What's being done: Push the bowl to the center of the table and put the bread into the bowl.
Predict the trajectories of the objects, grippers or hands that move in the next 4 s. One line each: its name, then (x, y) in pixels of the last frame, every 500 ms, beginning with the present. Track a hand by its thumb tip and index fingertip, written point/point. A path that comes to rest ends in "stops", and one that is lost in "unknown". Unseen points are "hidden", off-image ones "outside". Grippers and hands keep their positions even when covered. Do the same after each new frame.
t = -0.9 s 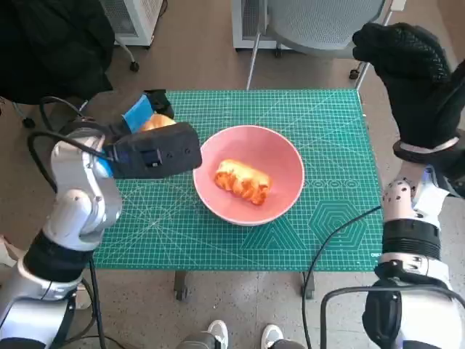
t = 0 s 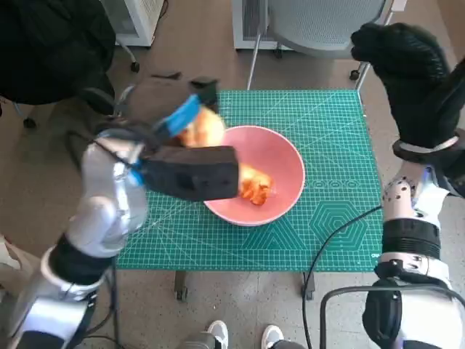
round bread bun: (201, 130) (224, 136) (260, 151) (270, 160) (271, 164) stops
left robot hand: (214, 111)/(182, 106) (256, 111)/(222, 104) (273, 125)/(245, 114) (271, 133)/(249, 122) (262, 130)/(245, 108) (236, 118)/(232, 61) (205, 119)/(205, 38) (171, 128)/(167, 31) (136, 138)/(129, 24)
right robot hand: (464, 57)/(360, 31) (464, 57)/(367, 29) (464, 56)/(374, 26) (464, 55)/(378, 25) (464, 55)/(377, 24) (464, 56)/(375, 25) (460, 53)/(365, 24) (453, 48)/(352, 22) (445, 43)/(338, 20)

